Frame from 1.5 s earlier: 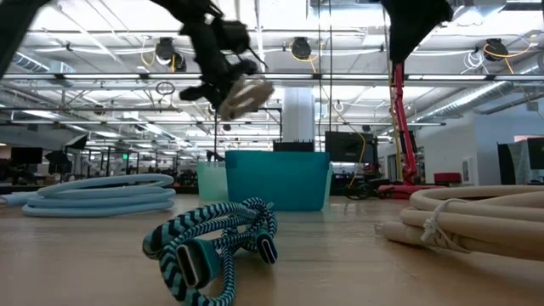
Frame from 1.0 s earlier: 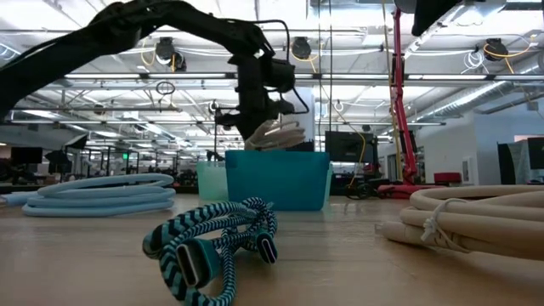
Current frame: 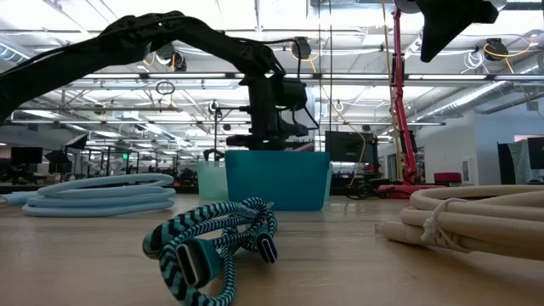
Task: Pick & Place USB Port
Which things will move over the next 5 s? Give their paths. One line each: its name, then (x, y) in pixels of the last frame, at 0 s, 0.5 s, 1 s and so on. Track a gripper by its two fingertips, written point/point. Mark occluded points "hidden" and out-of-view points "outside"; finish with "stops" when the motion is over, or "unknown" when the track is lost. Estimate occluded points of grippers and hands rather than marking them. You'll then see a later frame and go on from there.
robot's left gripper: (266, 173)/(269, 173) (262, 164)/(276, 162) (281, 141)/(282, 140) (289, 147)/(289, 147) (287, 162)/(287, 162) (257, 65)/(257, 65) outside (134, 95)/(135, 95) (104, 162)/(114, 163) (100, 177)/(110, 176) (159, 97)/(167, 75)
robot's right gripper: (423, 63)/(423, 63) (423, 63)/(423, 63) (421, 62)/(421, 62) (419, 59)/(419, 60) (418, 59)/(418, 59) (421, 59)/(421, 59) (418, 56)/(418, 56) (403, 51)/(404, 51) (396, 47)/(396, 47) (394, 45)/(394, 45) (476, 24)/(474, 44)

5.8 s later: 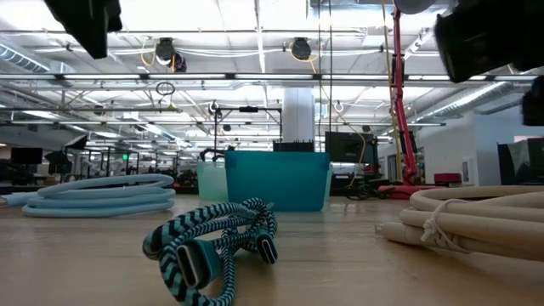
beige coiled cable: (486, 221) (486, 221) (487, 174) (434, 123) (344, 89) (322, 89) (317, 98) (311, 106) (310, 101) (310, 93) (313, 84)
robot's left gripper: (100, 58)/(81, 20) (91, 56)/(68, 20) (89, 57)/(68, 21) (104, 65)/(103, 40) (206, 60)/(227, 41) (265, 61)/(276, 52) (261, 87)/(280, 78) (265, 87)/(283, 77) (266, 82)/(285, 72) (272, 78)/(290, 67) (265, 75)/(284, 63)
robot's right gripper: outside outside outside (503, 71)/(509, 76) (363, 88)/(366, 89) (332, 101)/(334, 101) (331, 103)/(333, 103) (330, 103)/(332, 103) (329, 97)/(331, 97) (325, 88)/(327, 88) (331, 82)/(333, 82)

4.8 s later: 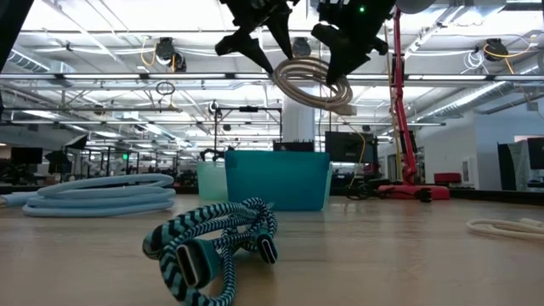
beige coiled cable: (313, 85) (314, 82) (320, 67) (324, 66) (326, 67) (262, 106) (248, 134) (234, 163) (231, 167) hidden hidden
robot's left gripper: (274, 71)/(292, 58) (266, 67)/(285, 56) (282, 56)/(301, 42) (289, 52)/(297, 45) (295, 49)/(295, 49) (241, 75)/(241, 74) (240, 120)/(240, 120) (218, 154)/(218, 154) (209, 156)/(215, 154) (223, 131)/(235, 126) (214, 49)/(223, 37)
robot's right gripper: (326, 82)/(328, 82) (331, 80)/(333, 80) (335, 67)/(337, 67) (338, 66)/(340, 66) (338, 65)/(340, 66) (316, 46)/(328, 53) outside outside outside outside outside

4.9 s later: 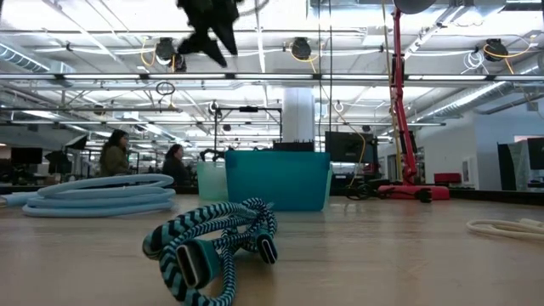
black-and-white braided cable: hidden hidden hidden hidden hidden hidden hidden (269, 77) (277, 116) (282, 144) hidden
robot's left gripper: (227, 66)/(236, 56) (152, 30)/(157, 17) (15, 91)/(21, 92) outside outside outside (161, 90)/(162, 89) (277, 81)/(278, 80) (284, 128)/(285, 127) (286, 151)/(287, 150) (278, 155)/(294, 146)
robot's right gripper: outside outside (340, 18)/(349, 36) (331, 11)/(338, 35) (336, 2)/(343, 27) outside/(344, 16) outside/(345, 18) (388, 75)/(397, 84) (398, 63)/(400, 66) (394, 56)/(395, 58) (393, 53)/(395, 56)

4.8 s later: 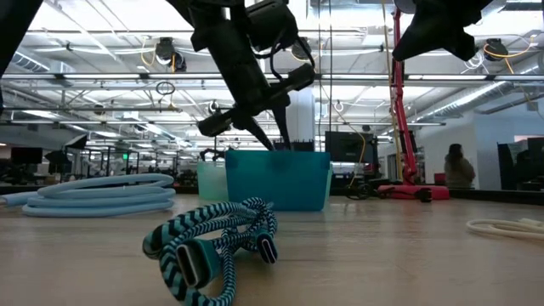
robot's left gripper: (281, 155)/(292, 149) (297, 99)/(311, 83) (145, 11)/outside outside outside/(15, 138) (138, 168)/(146, 161) (119, 216)/(123, 215) (105, 216)/(107, 213) (106, 182)/(109, 172) (101, 202)/(103, 198) (95, 238)/(92, 245)
robot's right gripper: (392, 53)/(394, 56) (395, 54)/(396, 57) (396, 53)/(397, 56) (395, 49)/(396, 52) (397, 58)/(402, 69) (394, 64)/(401, 77) stops

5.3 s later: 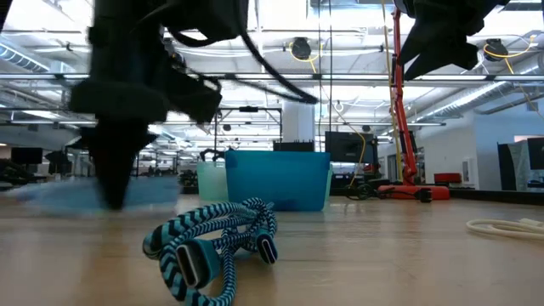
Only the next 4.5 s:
light blue coiled cable: (99, 195) (209, 99) (229, 114) (249, 129) hidden hidden hidden hidden hidden (235, 163)
pale green container: (264, 182) (264, 182) (264, 182) (264, 182) (262, 182) (260, 182) (257, 182) (255, 182) (252, 182) (250, 182)
robot's left gripper: (110, 203)/(110, 204) (228, 95)/(228, 95) (280, 108)/(281, 108) (282, 122)/(283, 122) (275, 138)/(277, 138) (269, 154)/(270, 154) (253, 165)/(257, 165) (255, 139)/(260, 137) (243, 149)/(251, 148) (239, 141)/(255, 138)

